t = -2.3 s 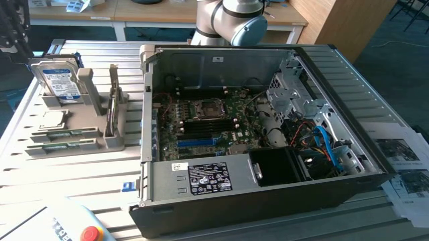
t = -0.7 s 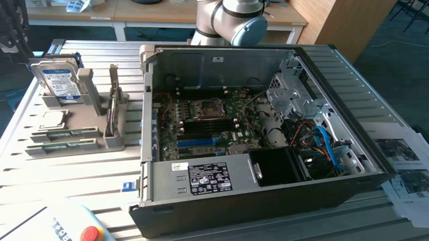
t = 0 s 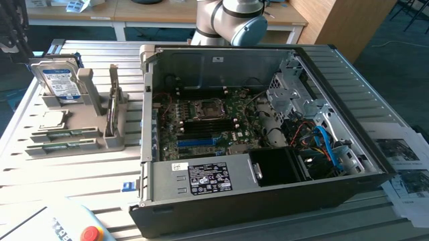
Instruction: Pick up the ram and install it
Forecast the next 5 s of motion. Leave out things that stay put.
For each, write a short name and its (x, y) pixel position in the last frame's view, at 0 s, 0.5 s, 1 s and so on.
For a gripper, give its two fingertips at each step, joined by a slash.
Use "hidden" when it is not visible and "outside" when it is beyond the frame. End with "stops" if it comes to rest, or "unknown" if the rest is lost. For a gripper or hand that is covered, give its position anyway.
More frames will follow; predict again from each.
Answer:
gripper: (30, 60)/(27, 65) (31, 60)/(27, 65) (32, 58)/(26, 67) (33, 60)/(27, 68) (35, 64)/(29, 72) (37, 68)/(31, 77) (38, 72)/(33, 81) (40, 76)/(35, 85) (42, 80)/(37, 89) (44, 83)/(39, 92) (45, 87)/(41, 96)

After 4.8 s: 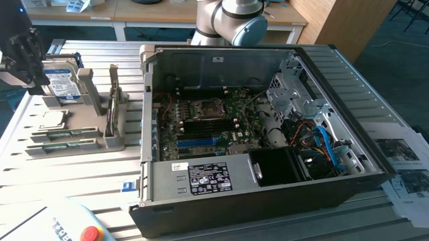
gripper: (45, 85)/(40, 94) (47, 89)/(42, 98) (48, 92)/(44, 101) (50, 95)/(46, 104) (52, 98)/(47, 107) (53, 101)/(49, 110) (55, 104)/(51, 113) (55, 105)/(51, 114) (55, 106)/(51, 114) (54, 108)/(50, 117) (53, 112)/(49, 121)

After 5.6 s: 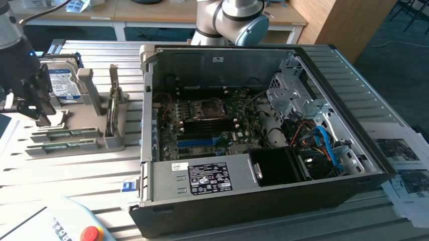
gripper: (52, 116)/(48, 125) (51, 119)/(46, 128) (50, 121)/(45, 131) (49, 122)/(45, 132) (50, 123)/(46, 133) (52, 126)/(48, 136) (53, 128)/(49, 138) (55, 131)/(51, 141) (56, 132)/(52, 142) stops

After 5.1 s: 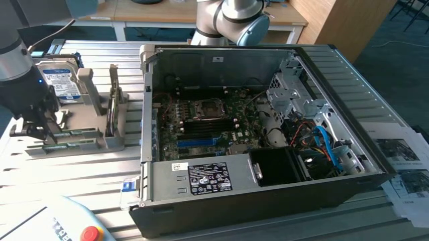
gripper: (57, 134)/(53, 144) (58, 135)/(54, 145) (59, 137)/(55, 147) (60, 139)/(56, 149) (60, 139)/(56, 149) (61, 139)/(57, 149) (63, 140)/(60, 149) stops

